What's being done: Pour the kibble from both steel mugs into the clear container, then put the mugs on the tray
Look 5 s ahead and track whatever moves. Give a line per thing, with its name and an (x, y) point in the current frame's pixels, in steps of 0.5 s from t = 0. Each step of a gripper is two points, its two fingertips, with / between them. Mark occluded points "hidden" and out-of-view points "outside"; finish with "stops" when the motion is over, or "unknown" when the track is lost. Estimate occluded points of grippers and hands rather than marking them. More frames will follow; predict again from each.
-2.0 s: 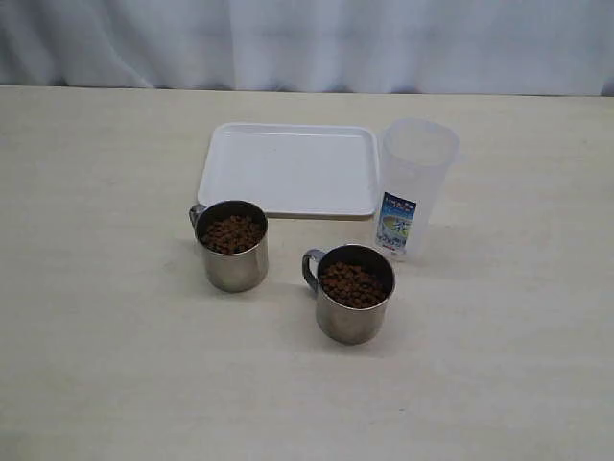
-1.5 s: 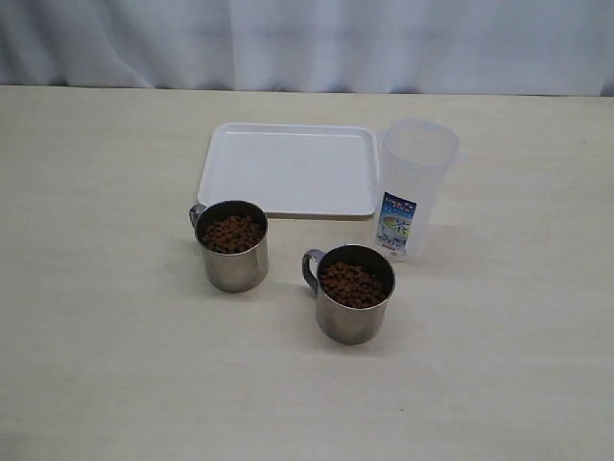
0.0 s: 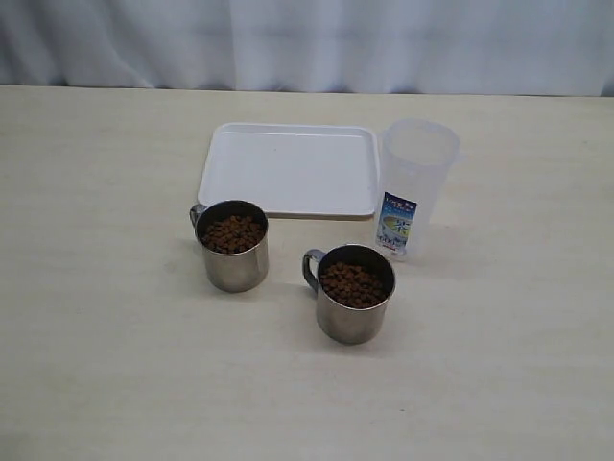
steel mug with handle: (352, 293) (352, 293) (352, 293) (352, 293) (352, 293) (352, 293) (352, 293) (353, 292) (360, 285) (385, 250) (423, 197)
robot's right gripper: outside (592, 283)/(596, 282) (471, 322)/(475, 319) (414, 299)/(417, 296) (389, 321)/(391, 316) (359, 326)/(386, 279) (342, 320)/(367, 273) (335, 322)/(359, 274) (334, 301)/(360, 264) (340, 291)/(366, 252) (353, 260)/(381, 213)

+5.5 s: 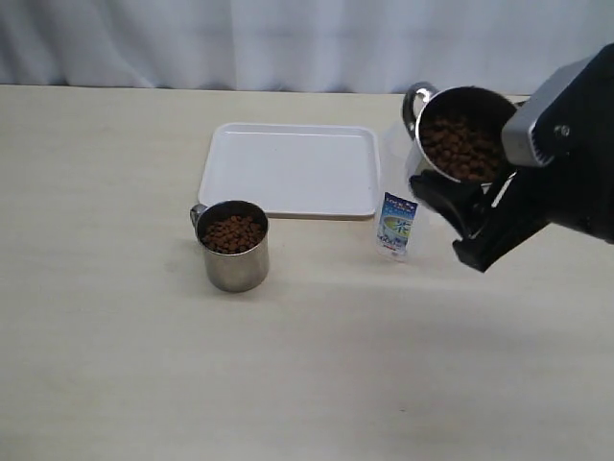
steel mug with handle: (460, 144) (487, 106) (499, 83) (500, 79) (479, 96) (418, 218) (373, 276) (356, 281) (353, 285) (359, 258) (376, 213)
robot's right gripper: (424, 172)/(472, 122) (462, 131)/(516, 89) (479, 104)/(534, 61) (478, 105)/(533, 62) (458, 113)/(513, 74) (380, 253)/(416, 202) (350, 317)/(373, 267) (333, 311)/(354, 268) (335, 309)/(357, 268) (331, 285)/(355, 242) (340, 239)/(369, 193)

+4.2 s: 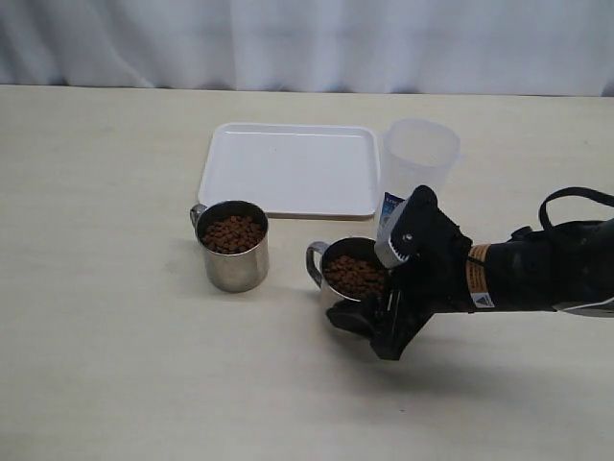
steel mug with handle: (353, 285) (363, 240) (394, 195) (441, 150) (482, 109) (510, 74) (494, 70) (482, 77) (472, 82) (464, 84) (461, 85)
robot's right gripper: (335, 309)/(357, 268) (333, 265)/(359, 220) (346, 217)/(378, 168) (404, 174)/(448, 127) (439, 137)/(491, 95) (480, 120)/(536, 77) (473, 102)/(521, 53) (465, 101)/(509, 53) (453, 111)/(490, 57) (455, 107)/(489, 51) (455, 106)/(483, 47)

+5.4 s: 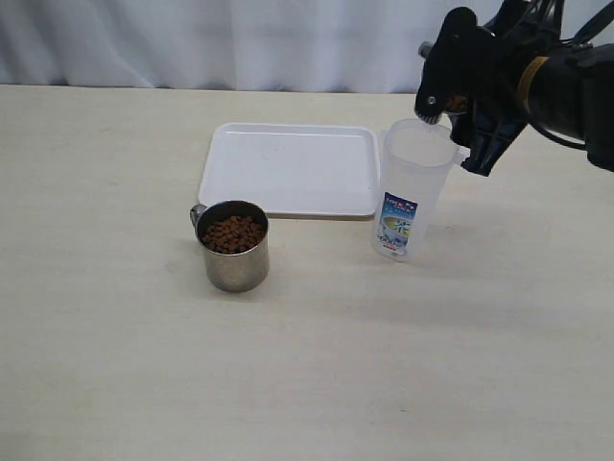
steel mug with handle: (461, 85) (461, 94) (456, 96) (451, 90) (456, 87) (457, 86) (456, 85) (453, 78) (452, 73) stops
robot's right gripper: (457, 102)/(480, 41) (461, 119)/(477, 58) (459, 118)/(472, 57) (452, 115)/(464, 52) (460, 112)/(468, 49) (463, 111)/(465, 48) (465, 107)/(461, 46) (462, 108)/(454, 48) (462, 95)/(453, 34) (464, 94)/(451, 34) (458, 92)/(442, 32)

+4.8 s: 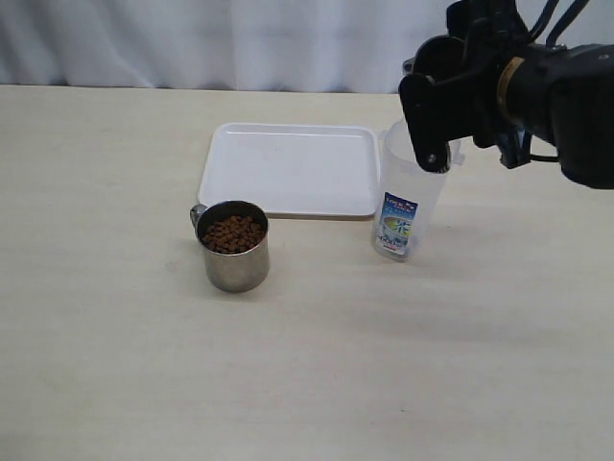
robot's right gripper: (466, 92)/(452, 32) (464, 89)/(448, 30) (468, 99)/(448, 43) (472, 97)/(451, 41) (476, 93)/(455, 37) (477, 92)/(456, 37) (477, 92)/(455, 36) (471, 88)/(446, 34) (473, 87)/(444, 34) (474, 81)/(442, 31) (472, 82)/(435, 34)

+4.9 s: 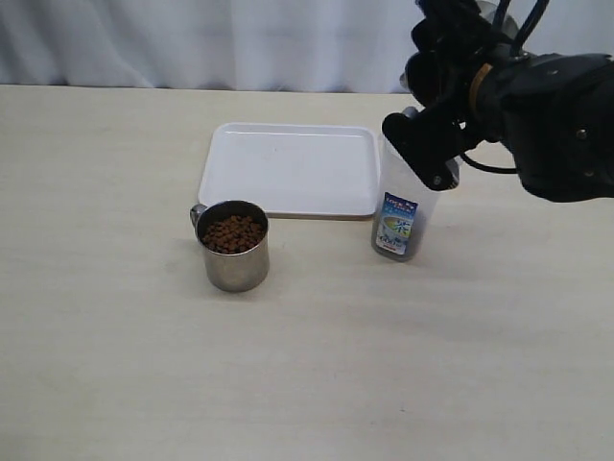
steel mug with handle: (447, 73) (444, 74) (441, 73) (438, 63) (445, 60) (445, 60) (477, 69) (519, 81) (531, 99) (561, 136) (554, 158)
robot's right gripper: (471, 82)/(436, 34) (473, 80)/(434, 36) (462, 70)/(419, 27) (466, 62)/(420, 23) (480, 55)/(430, 20) (476, 60)/(433, 16) (471, 109)/(444, 54) (524, 111)/(525, 41) (521, 141)/(541, 80) (533, 160)/(565, 113) (518, 178)/(555, 142)

